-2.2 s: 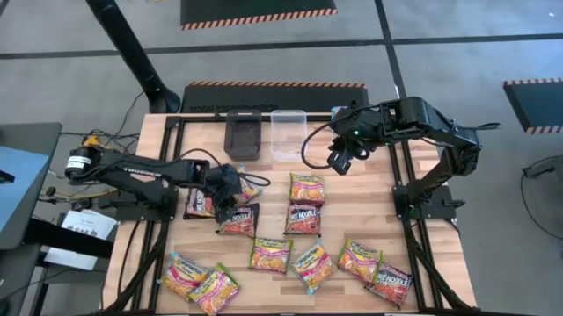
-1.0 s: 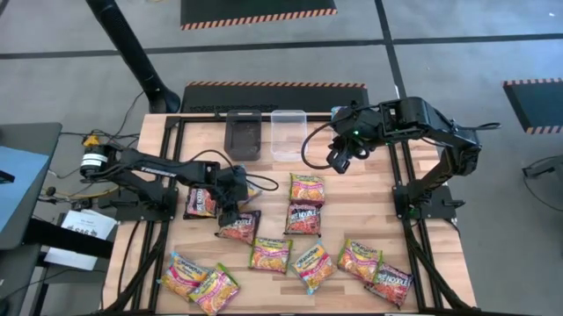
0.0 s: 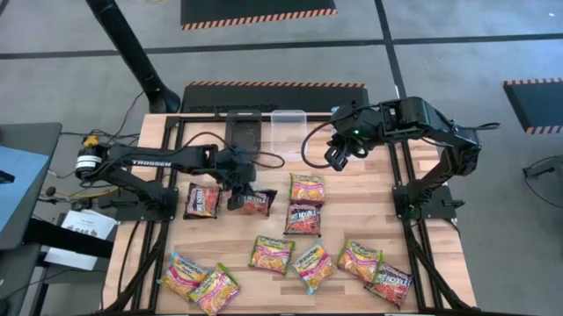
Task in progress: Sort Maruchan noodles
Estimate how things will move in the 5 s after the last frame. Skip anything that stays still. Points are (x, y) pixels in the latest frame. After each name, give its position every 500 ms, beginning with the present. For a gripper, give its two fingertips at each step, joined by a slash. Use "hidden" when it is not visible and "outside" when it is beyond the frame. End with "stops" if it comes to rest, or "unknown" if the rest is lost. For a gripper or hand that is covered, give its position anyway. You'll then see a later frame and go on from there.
black Fire Noodle packet: (257, 201) (260, 164) (252, 128) (247, 113) (241, 107) (244, 113) (245, 120) stops
robot's left gripper: (255, 193)/(255, 193) (258, 158)/(258, 158) (248, 121)/(248, 121) (246, 105)/(246, 105) (240, 98)/(240, 98) (246, 100)/(246, 100) (247, 100)/(247, 100) (253, 92)/(253, 92) (261, 104)/(261, 104) (245, 109)/(245, 109) (237, 113)/(237, 113)
robot's right gripper: (327, 145)/(332, 138) (327, 141)/(332, 135) (327, 135)/(333, 129) (330, 115)/(336, 109) (335, 106)/(341, 100) (337, 102)/(344, 96) (337, 102)/(344, 96) (337, 104)/(343, 97) (334, 113)/(342, 102) (331, 133)/(340, 123) (327, 180)/(337, 172)

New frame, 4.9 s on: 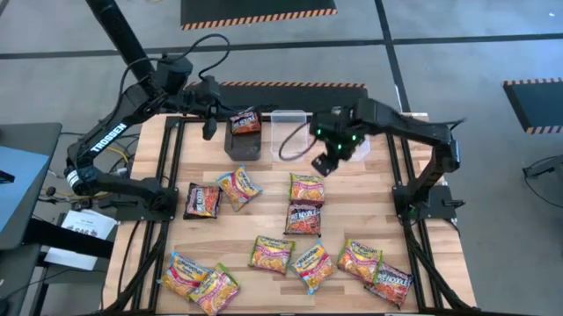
green Maruchan ramen packet: (360, 261) (360, 261) (360, 261) (360, 261) (361, 262) (362, 263) (364, 266) (364, 246) (360, 228) (346, 205) (329, 183)
robot's left gripper: (237, 113)/(237, 113) (237, 112)/(237, 112) (235, 110)/(235, 110) (232, 116)/(232, 116) (231, 117)/(231, 117) (231, 117)/(231, 117) (231, 116)/(231, 116) (231, 116)/(231, 116) (229, 120)/(230, 121) (232, 108)/(236, 114) (248, 118)/(251, 122)
robot's right gripper: (326, 171)/(335, 162) (341, 215)/(350, 204) (360, 239)/(366, 226) (362, 259)/(366, 246) (361, 270)/(365, 257) (365, 268)/(369, 257) (364, 261)/(365, 259) (364, 246)/(364, 246) (365, 231)/(365, 231) (355, 215)/(355, 215) (333, 184)/(333, 184)

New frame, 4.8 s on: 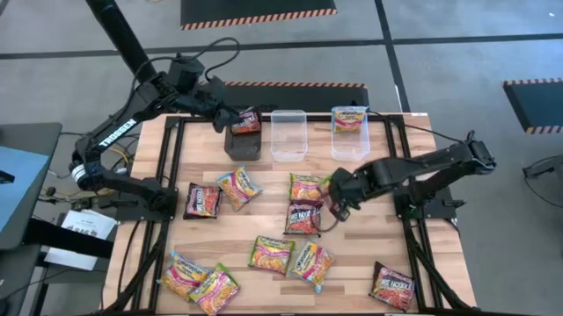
green Maruchan ramen packet: (337, 191) (318, 170) (299, 148) (294, 130) (293, 112) (290, 111) (287, 110) (285, 110) (287, 111) stops
robot's left gripper: (241, 115)/(244, 119) (258, 122)/(261, 125) (267, 127)/(270, 130) (270, 121)/(274, 124) (278, 115)/(280, 118) (278, 108)/(279, 111) (275, 107)/(277, 110) (275, 107)/(276, 110) (274, 106)/(276, 110) (270, 110)/(273, 114) (267, 114)/(270, 118)
robot's right gripper: (341, 197)/(341, 197) (319, 171)/(319, 171) (304, 154)/(304, 154) (303, 132)/(303, 131) (300, 115)/(300, 115) (295, 110)/(295, 110) (293, 109)/(293, 109) (296, 108)/(296, 107) (298, 108)/(298, 108) stops

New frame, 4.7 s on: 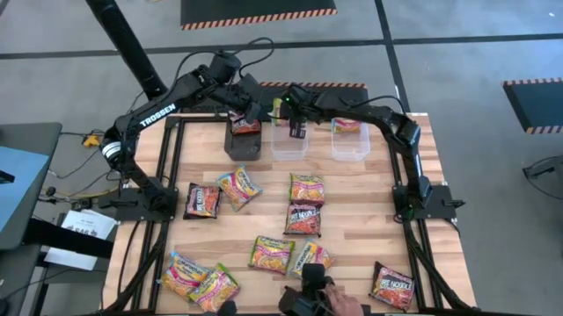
robot's left gripper: (267, 114)/(270, 118) (267, 114)/(270, 118) (266, 115)/(270, 119) (266, 118)/(269, 121) (245, 118)/(248, 123) (222, 145)/(226, 150) (205, 166)/(210, 172) (194, 183)/(199, 189) (189, 208)/(194, 214) (194, 222)/(199, 229) (197, 235)/(202, 242)
robot's right gripper: (300, 111)/(300, 111) (300, 112)/(301, 108) (299, 115)/(300, 109) (302, 113)/(303, 107) (312, 130)/(314, 125) (317, 144)/(319, 138) (312, 156)/(314, 150) (311, 160)/(312, 154) (307, 177)/(309, 171) (307, 200)/(309, 194) (308, 214)/(310, 207)

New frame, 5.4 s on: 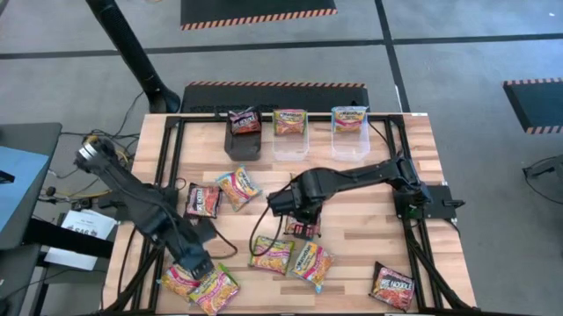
green Maruchan ramen packet: (215, 290) (215, 290) (215, 290) (215, 290) (219, 291) (221, 285) (217, 267) (212, 243) (211, 226) (217, 210) (224, 197)
robot's left gripper: (204, 255)/(208, 264) (211, 277)/(214, 288) (212, 282)/(214, 293) (216, 286)/(217, 297) (217, 286)/(219, 295) (222, 290)/(222, 290) (220, 266)/(220, 266) (213, 249)/(213, 249) (210, 228)/(210, 228) (213, 216)/(213, 216) (220, 203)/(220, 203)
robot's right gripper: (309, 219)/(311, 212) (307, 219)/(309, 213) (305, 220)/(307, 213) (301, 220)/(303, 214) (302, 222)/(304, 215) (301, 221)/(303, 214) (300, 215)/(302, 208) (298, 208)/(301, 202) (281, 210)/(283, 204) (270, 204)/(272, 196) (260, 189)/(261, 183)

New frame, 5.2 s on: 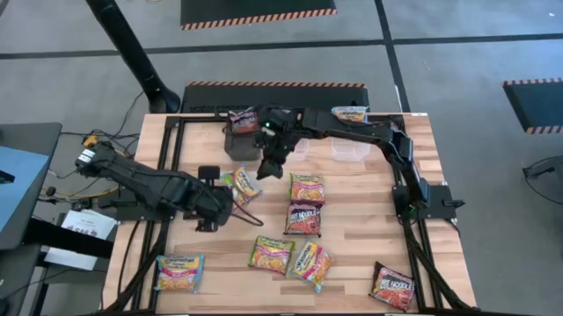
green Maruchan ramen packet: (227, 193) (233, 184) (240, 176) (246, 167) (251, 163) (258, 156) (258, 154) (261, 157) (274, 150) (287, 142) (295, 133)
robot's left gripper: (222, 198)/(222, 198) (223, 184)/(223, 184) (235, 174)/(235, 174) (242, 169)/(242, 169) (248, 164)/(248, 164) (254, 155)/(254, 155) (254, 151)/(254, 151) (256, 153)/(257, 157) (257, 133)/(260, 139) (253, 124)/(256, 131) (243, 125)/(246, 131)
robot's right gripper: (257, 179)/(258, 173) (256, 164)/(256, 160) (257, 159)/(257, 155) (257, 153)/(259, 150) (257, 151)/(260, 146) (258, 152)/(262, 148) (259, 150)/(261, 149) (261, 151)/(262, 149) (274, 143)/(275, 141) (289, 135)/(291, 133) (298, 126)/(299, 125)

